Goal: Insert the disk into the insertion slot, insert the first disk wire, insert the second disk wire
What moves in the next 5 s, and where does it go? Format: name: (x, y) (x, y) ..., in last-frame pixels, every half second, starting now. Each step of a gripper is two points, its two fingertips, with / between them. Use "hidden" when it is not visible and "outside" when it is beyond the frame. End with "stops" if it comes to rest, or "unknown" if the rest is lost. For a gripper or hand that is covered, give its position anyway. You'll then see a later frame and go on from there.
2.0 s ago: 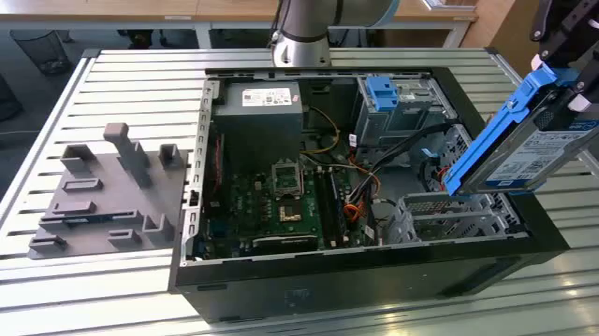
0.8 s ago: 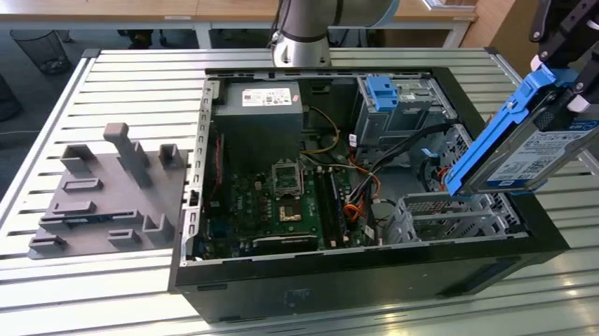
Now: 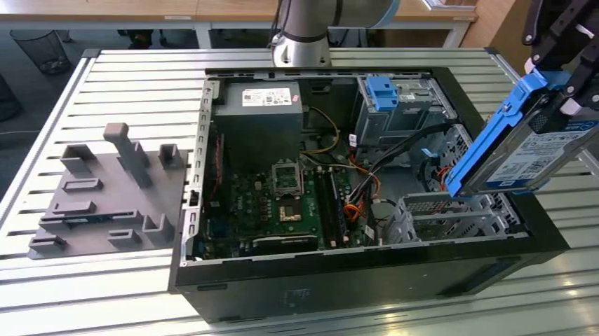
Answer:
hard disk in blue caddy: (537, 138) (530, 141) (524, 143) (521, 144) (516, 146) (509, 148) (503, 151) (499, 153) (495, 155) (492, 156) (490, 158)
gripper: (524, 103)/(543, 125) (514, 107)/(531, 128) (510, 110)/(526, 131) (507, 111)/(523, 133) (499, 114)/(514, 136) (492, 117)/(506, 139) (485, 121)/(499, 142) (480, 124)/(494, 145) (477, 127)/(490, 148) (474, 129)/(487, 150) (473, 131)/(485, 153)

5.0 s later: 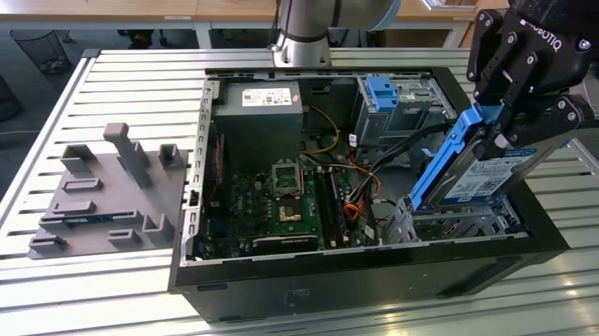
hard disk in blue caddy: (490, 158) (489, 159) (487, 161) (485, 162) (484, 163) (483, 163) (481, 165) (479, 168) (477, 169) (476, 171) (474, 173)
gripper: (473, 131)/(485, 153) (471, 133)/(483, 155) (469, 135)/(482, 156) (468, 136)/(480, 157) (466, 137)/(478, 158) (464, 138)/(476, 159) (463, 141)/(474, 162) (461, 143)/(472, 164) (460, 146)/(471, 166) (458, 148)/(469, 168) (456, 151)/(467, 171)

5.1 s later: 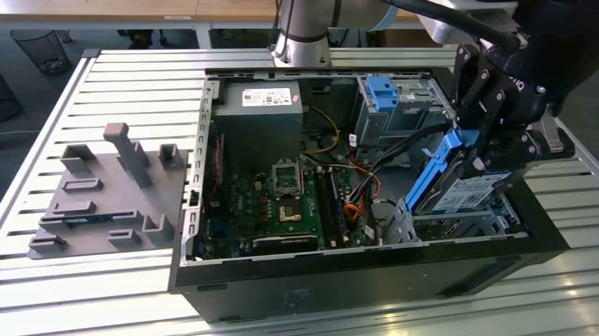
hard disk in blue caddy: (474, 174) (472, 176) (469, 178) (467, 181) (465, 183) (463, 186) (461, 189) (458, 193) (453, 199) (448, 205) (443, 212)
gripper: (456, 151)/(467, 172) (454, 154)/(464, 175) (452, 157)/(462, 178) (450, 160)/(460, 181) (447, 164)/(457, 184) (445, 167)/(454, 187) (443, 170)/(452, 190) (441, 173)/(450, 193) (439, 176)/(448, 196) (438, 178)/(446, 198) (436, 181)/(445, 200)

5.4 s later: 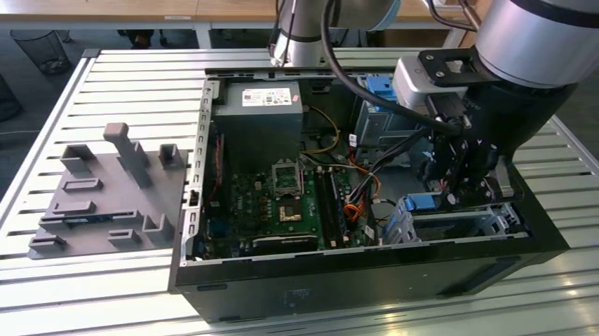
gripper: (434, 179)/(445, 204) (433, 181)/(444, 205) (434, 188)/(438, 198) (437, 193)/(437, 193) (436, 193)/(437, 194) (437, 193)/(437, 194) (439, 193)/(439, 194) (441, 193)/(441, 193) (444, 193)/(444, 193) (449, 192)/(449, 193) (452, 192)/(452, 192)

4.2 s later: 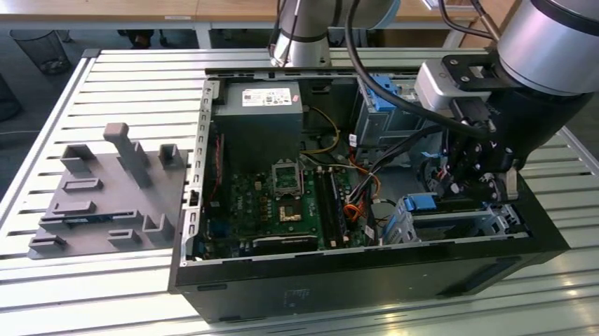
gripper: (446, 193)/(446, 193) (451, 192)/(451, 193) (453, 191)/(453, 191) (455, 187)/(456, 188) (456, 186)/(456, 186) (460, 184)/(460, 184) (463, 181)/(463, 181) (465, 178)/(466, 178) (464, 173)/(465, 174) (461, 165)/(467, 178) (461, 163)/(468, 180)

